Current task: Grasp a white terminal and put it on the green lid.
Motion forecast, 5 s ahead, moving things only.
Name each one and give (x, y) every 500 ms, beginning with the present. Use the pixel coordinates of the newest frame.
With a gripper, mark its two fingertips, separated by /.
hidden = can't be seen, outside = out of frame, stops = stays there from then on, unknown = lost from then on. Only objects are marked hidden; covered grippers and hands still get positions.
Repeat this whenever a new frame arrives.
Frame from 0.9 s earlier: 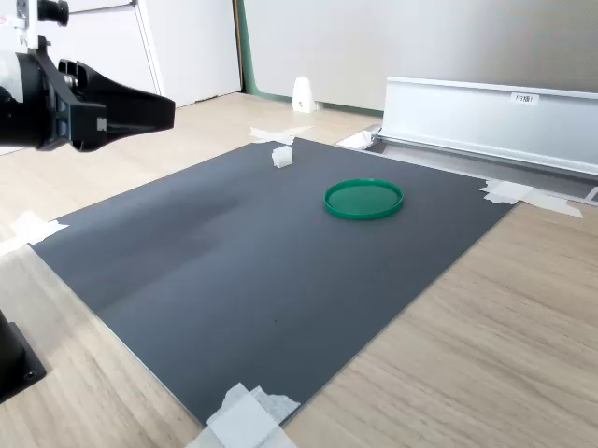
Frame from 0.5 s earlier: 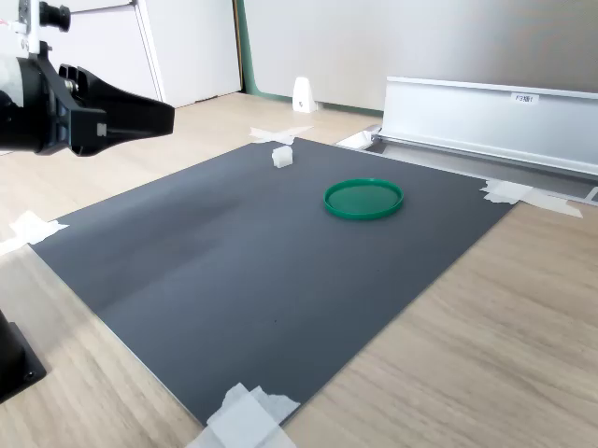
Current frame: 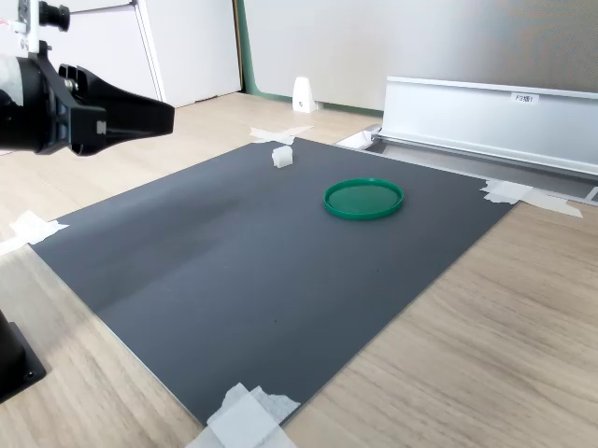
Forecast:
white terminal block: (282, 157) (282, 157) (282, 157) (282, 157) (282, 157) (282, 157) (282, 157) (284, 151) (300, 157) (325, 171) (350, 186)
black robot gripper: (172, 119)/(174, 121) (207, 108)/(211, 110) (242, 98)/(249, 98) (261, 101)/(278, 100) (254, 121)/(294, 122) (259, 145)/(299, 150) (266, 158)/(294, 163) (273, 152)/(291, 154) (290, 157)/(305, 159) (315, 172)/(332, 174) (339, 187)/(358, 189)

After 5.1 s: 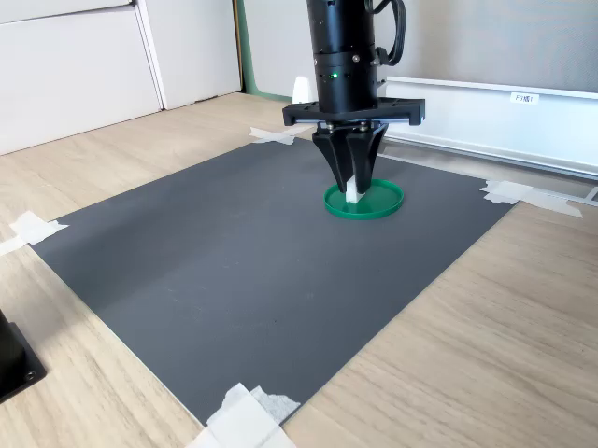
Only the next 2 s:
black robot gripper: (344, 190)/(363, 192) (359, 136)/(375, 136) (368, 104)/(382, 103) outside (176, 74)/(178, 76)

